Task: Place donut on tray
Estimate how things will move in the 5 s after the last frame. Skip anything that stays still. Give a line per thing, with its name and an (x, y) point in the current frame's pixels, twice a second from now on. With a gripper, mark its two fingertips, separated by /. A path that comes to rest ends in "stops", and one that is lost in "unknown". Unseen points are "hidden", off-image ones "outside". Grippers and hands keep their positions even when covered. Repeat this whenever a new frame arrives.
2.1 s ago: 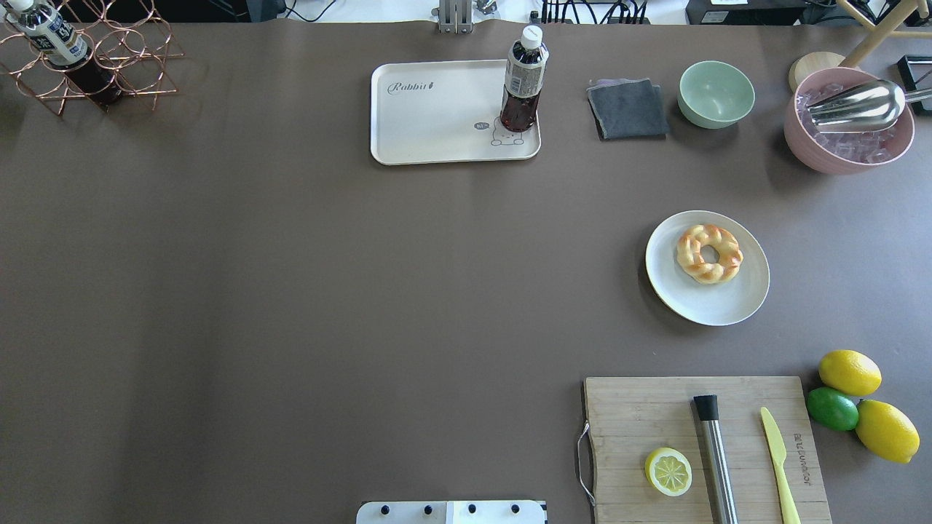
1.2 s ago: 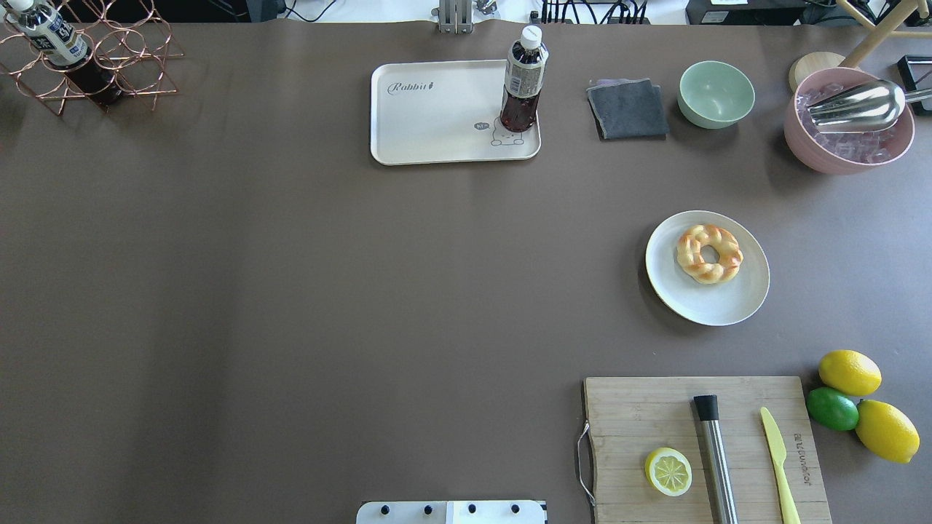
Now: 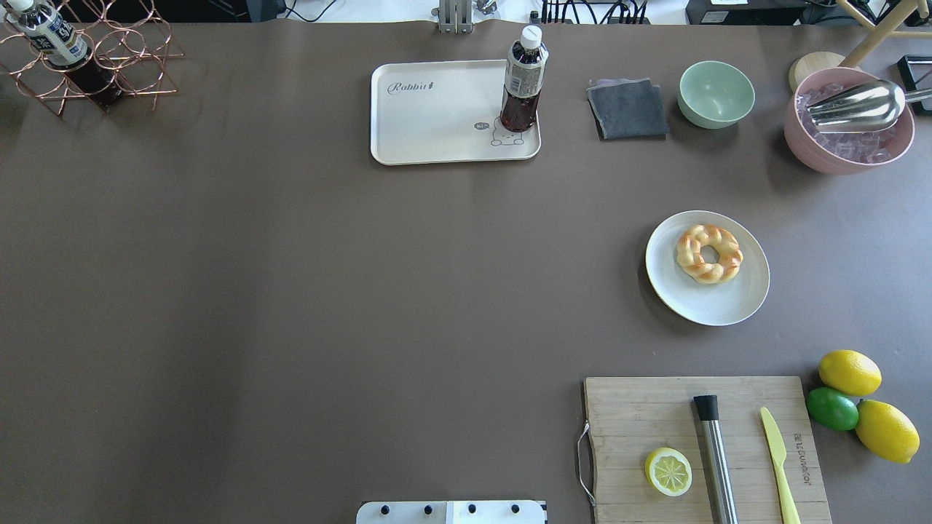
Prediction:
white round plate: (708, 268) (708, 268) (708, 268) (708, 268) (708, 268) (708, 268) (707, 268) (703, 268) (688, 268) (650, 253) (583, 253)
golden twisted donut: (709, 253) (709, 253) (709, 253) (709, 253) (709, 253) (709, 253) (709, 253) (706, 253) (688, 252) (652, 237) (588, 236)
robot's left gripper: outside outside outside outside outside outside outside outside outside outside/(5, 179) (197, 210)/(255, 206)
robot's right gripper: outside outside outside (899, 240)/outside (806, 245)/(847, 255) (761, 263)/(801, 270) (740, 270)/(776, 277) (754, 279)/(759, 280) (737, 271)/(739, 272) (689, 267)/(691, 267) (616, 266)/(618, 267)

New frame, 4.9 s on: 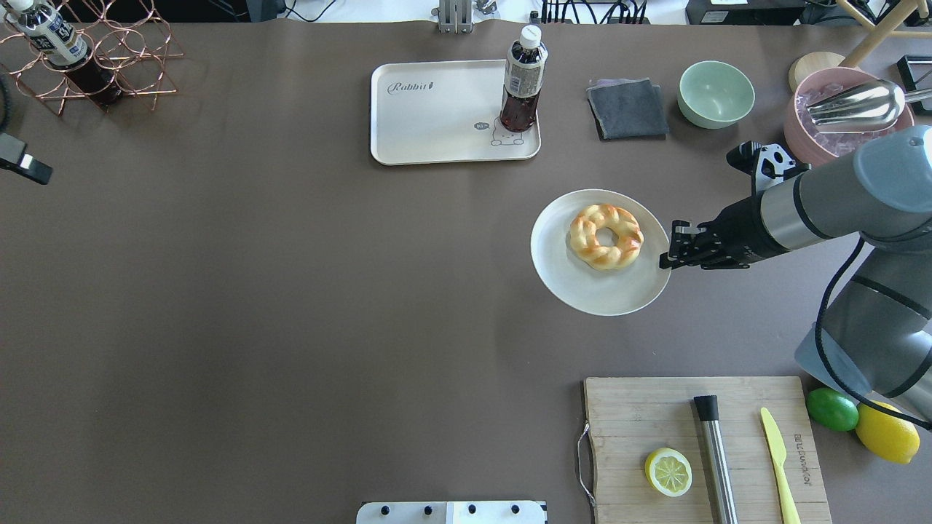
white round plate: (601, 252) (516, 256) (463, 243) (450, 245) (442, 249) (437, 238) (422, 194) (419, 147) (428, 115) (429, 111) (429, 107)
golden twisted donut: (606, 236) (525, 239) (473, 224) (461, 226) (453, 229) (448, 221) (434, 182) (430, 138) (438, 106) stops
robot's left gripper: (147, 194)/(203, 191) (292, 255)/(347, 247) (337, 267)/(386, 257) (357, 271)/(385, 264) (370, 268)/(372, 267) (369, 262)/(371, 262) (353, 227)/(356, 227) (363, 168)/(365, 167) (379, 139)/(380, 139) (382, 132)/(383, 131) (383, 129)/(386, 127)
robot's right gripper: (632, 265)/(634, 265) (560, 260)/(562, 261) (527, 251)/(529, 252) (516, 253)/(518, 254) (511, 258)/(513, 259) (502, 257)/(518, 262) (522, 234)/(576, 251) (608, 228)/(665, 244) (690, 215)/(747, 223) (714, 216)/(772, 222) (728, 215)/(785, 219)

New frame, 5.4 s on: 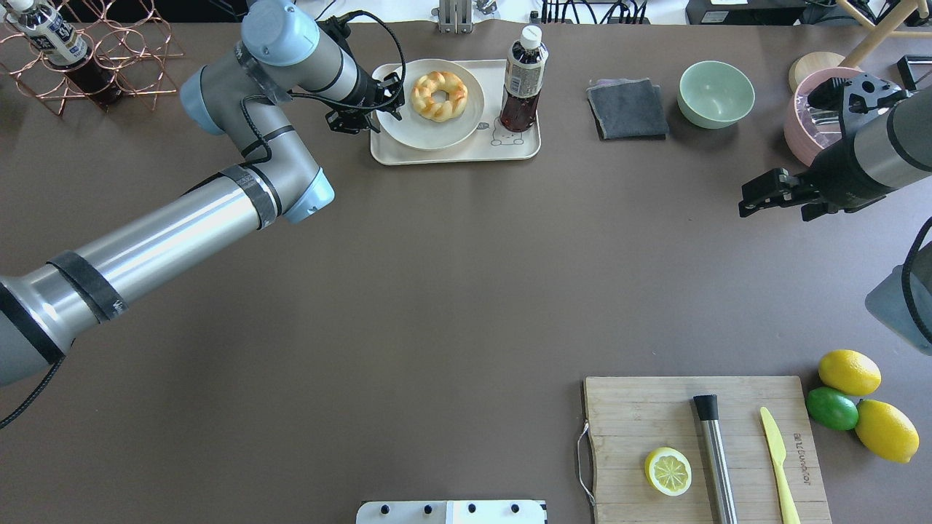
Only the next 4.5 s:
robot's left gripper: (357, 131)/(394, 112) (242, 157)/(292, 144) (40, 164)/(100, 177) outside outside outside outside outside outside outside
robot's right gripper: (752, 212)/(810, 215) (821, 197)/(877, 195) (917, 181)/outside outside outside outside outside outside outside outside

